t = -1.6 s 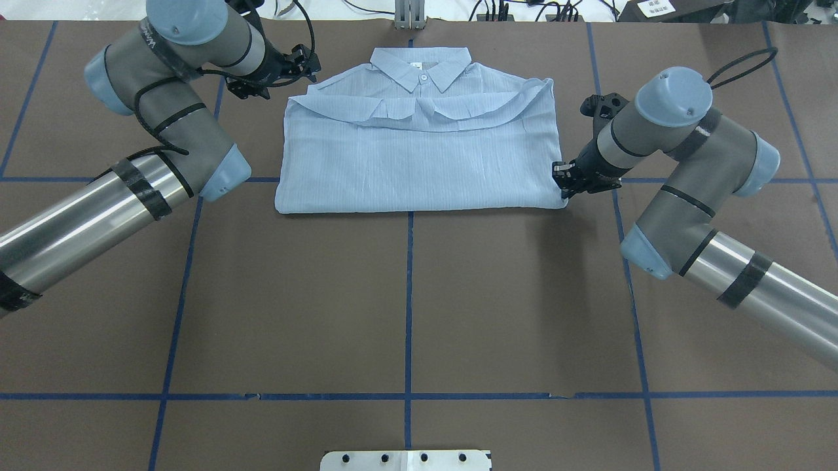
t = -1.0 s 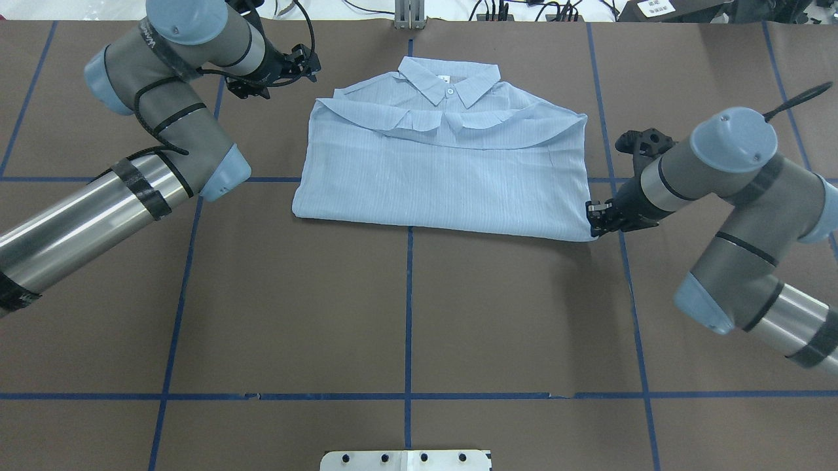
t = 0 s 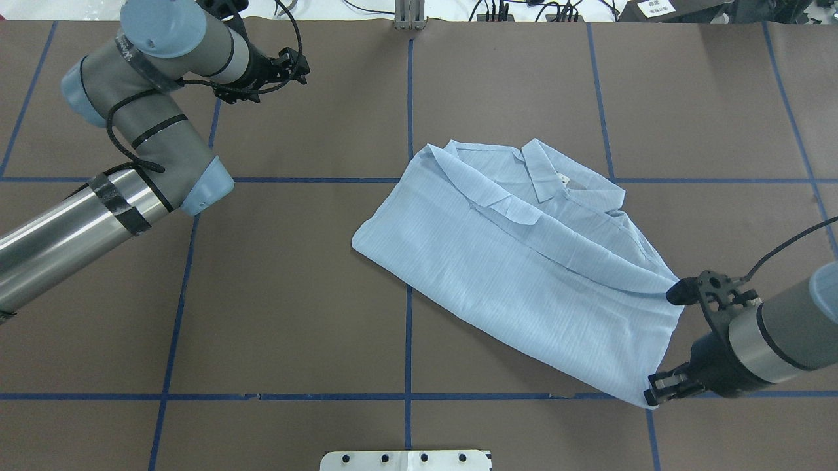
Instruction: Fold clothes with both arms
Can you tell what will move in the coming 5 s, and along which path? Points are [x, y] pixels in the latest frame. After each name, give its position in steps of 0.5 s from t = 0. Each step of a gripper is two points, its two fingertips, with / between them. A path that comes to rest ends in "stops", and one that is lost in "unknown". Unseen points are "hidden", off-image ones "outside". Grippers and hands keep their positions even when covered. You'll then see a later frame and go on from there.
light blue shirt: [538, 263] [545, 286] [552, 308] [554, 314] [554, 314] [554, 314] [554, 314] [554, 314] [554, 314] [553, 313] [505, 286]
robot's left gripper: [258, 97]/[301, 81] [259, 98]/[302, 81] [280, 123]/[323, 108] [328, 198]/[374, 182] [346, 268]/[392, 249] [351, 284]/[395, 267] [358, 279]/[400, 263] [364, 275]/[400, 261] [379, 270]/[395, 264] [386, 255]/[386, 255] [357, 190]/[357, 190]
robot's right gripper: [647, 412]/[647, 412] outside [612, 421]/[638, 408] [639, 327]/[675, 320] [664, 282]/[702, 277] [665, 275]/[703, 269] stops

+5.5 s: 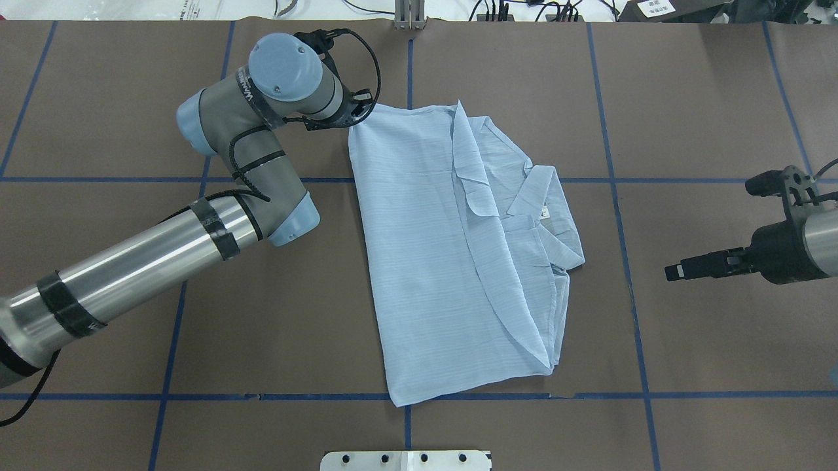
light blue shirt: [460, 249] [446, 223] stops
robot's left gripper: [351, 120]/[351, 120] [361, 81]/[362, 81] [351, 80]/[370, 73] [314, 96]/[355, 86] [276, 126]/[320, 117] [270, 139]/[318, 130] [273, 145]/[320, 136] [278, 153]/[326, 145] [287, 168]/[333, 160] [294, 171]/[340, 163] [297, 172]/[343, 163]
robot's right gripper: [667, 273]/[705, 269] [666, 273]/[704, 269] [646, 257]/[685, 254] [598, 231]/[643, 229] [544, 249]/[594, 242] [473, 293]/[523, 279] [466, 320]/[514, 304] [472, 328]/[519, 312] [489, 316]/[536, 301] [544, 294]/[592, 278] [581, 275]/[631, 259]

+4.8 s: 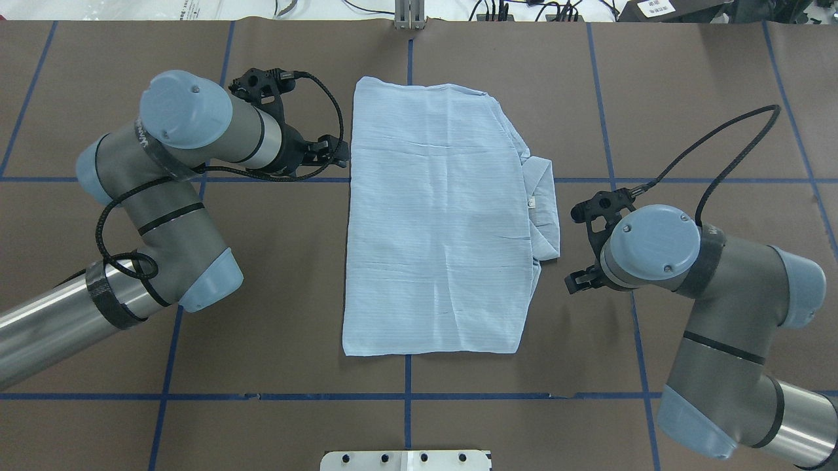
robot's left gripper: [296, 171]/[342, 162] [307, 191]/[353, 182] [333, 271]/[380, 257] [340, 341]/[387, 324] [338, 351]/[383, 333] [339, 350]/[379, 335] [346, 350]/[376, 339] [361, 344]/[366, 342] [363, 330]/[364, 330] stops
robot's right gripper: [581, 283]/[631, 267] [566, 269]/[618, 255] [534, 292]/[588, 286] [515, 306]/[570, 304] [513, 307]/[568, 305] [513, 307]/[567, 305] [513, 307]/[567, 305] [513, 306]/[568, 305] [507, 311]/[562, 313] [476, 319]/[528, 335] [478, 318]/[525, 342]

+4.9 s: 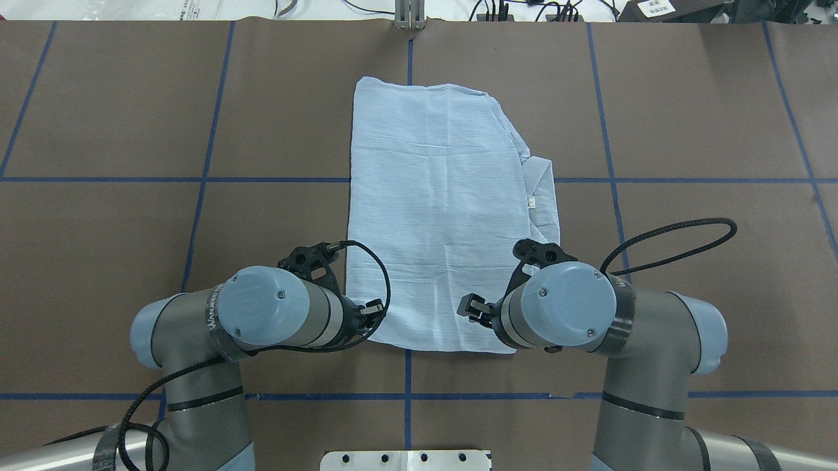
light blue shirt: [444, 220] [444, 220] [444, 220] [444, 220] [445, 218] [445, 218] [444, 221] [442, 239] [438, 285] [431, 295] [435, 283]
robot's left gripper: [365, 327]/[365, 326] [364, 327]/[365, 327] [364, 327]/[365, 327] [364, 327]/[365, 326] [363, 326]/[364, 326] [364, 326]/[364, 326] [364, 322]/[364, 322] [362, 341]/[363, 341] [337, 396]/[338, 396] [329, 405]/[329, 405] [339, 323]/[340, 323]
robot's right gripper: [477, 317]/[525, 341] [480, 329]/[526, 354] [480, 338]/[526, 362] [482, 339]/[521, 360] [494, 344]/[506, 350] [490, 338]/[491, 339] [482, 334]/[483, 335] [474, 354]/[476, 355] [473, 405]/[475, 406] [474, 398]/[475, 399] [489, 318]/[491, 319]

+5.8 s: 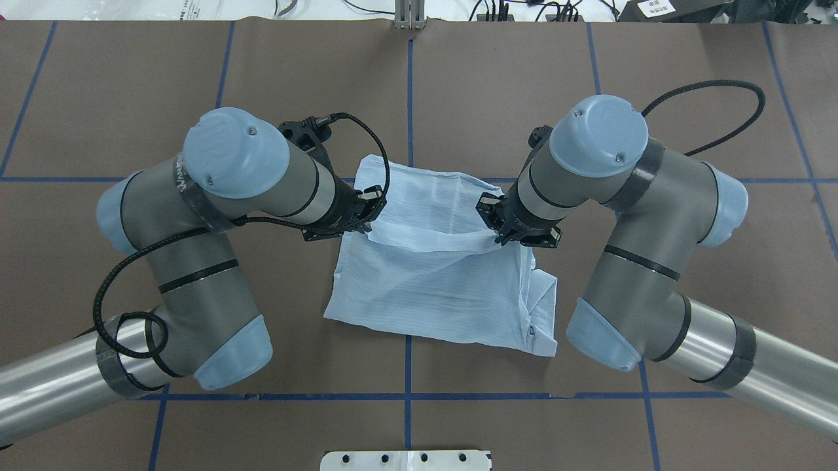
light blue shirt: [441, 262] [441, 250] [441, 241] stops
robot's left gripper: [366, 224]/[366, 224] [364, 189]/[364, 189] [366, 175]/[366, 175] [370, 174]/[371, 173] [368, 168]/[369, 168] [329, 138]/[360, 124] [260, 120]/[303, 107] [128, 98]/[175, 97] outside/[29, 108] outside outside
robot's right gripper: [500, 237]/[501, 238] [497, 200]/[498, 200] [493, 179]/[494, 180] [489, 175]/[490, 176] [486, 175]/[494, 178] [473, 162]/[509, 176] [478, 148]/[525, 161] [584, 129]/[635, 127] [747, 130]/[797, 117] outside outside

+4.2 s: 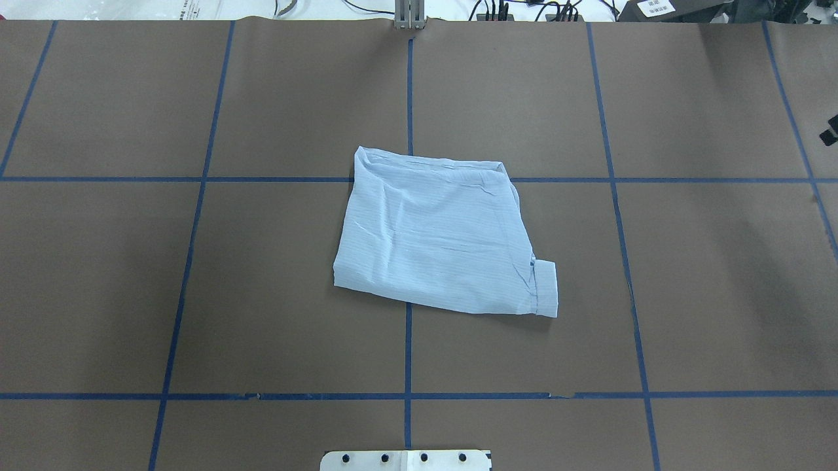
robot's right gripper: [820, 140]/outside outside outside outside outside outside outside stops

